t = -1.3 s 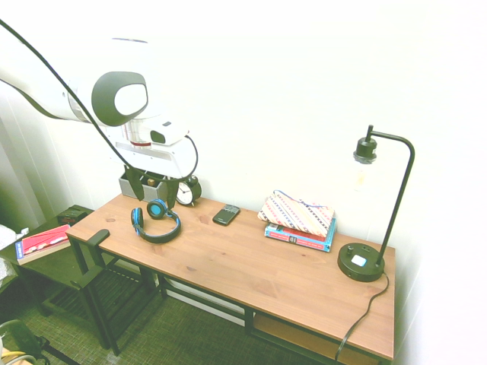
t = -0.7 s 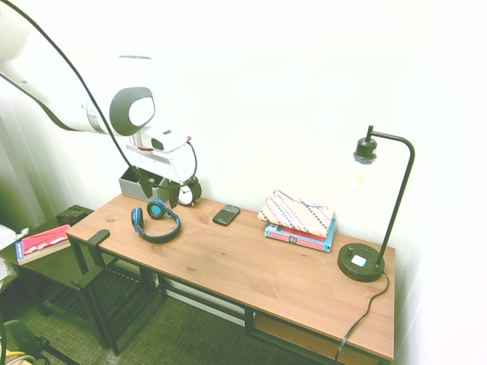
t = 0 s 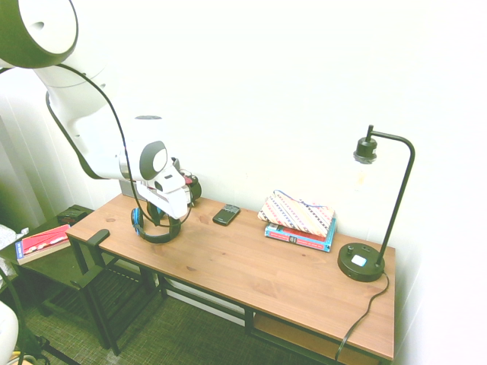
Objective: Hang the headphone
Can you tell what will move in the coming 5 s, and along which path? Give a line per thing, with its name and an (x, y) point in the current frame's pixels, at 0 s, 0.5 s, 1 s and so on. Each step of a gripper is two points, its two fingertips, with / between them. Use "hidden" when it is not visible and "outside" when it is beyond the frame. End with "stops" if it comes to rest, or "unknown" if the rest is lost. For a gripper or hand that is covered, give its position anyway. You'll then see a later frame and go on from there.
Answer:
black and blue headphones: (156, 222) (156, 222) (156, 222) (140, 205) (119, 194) (62, 226) (49, 266) (59, 281) (70, 285) (82, 289) (95, 293)
gripper: (174, 235)/(159, 224) (176, 243)/(162, 231) (171, 242)/(162, 235) (167, 238)/(165, 236) (144, 197)/(144, 197) (79, 223)/(79, 223) (77, 270)/(77, 270) (90, 285)/(89, 285) (94, 283)/(94, 283) (98, 280)/(94, 279) (86, 249)/(75, 247)

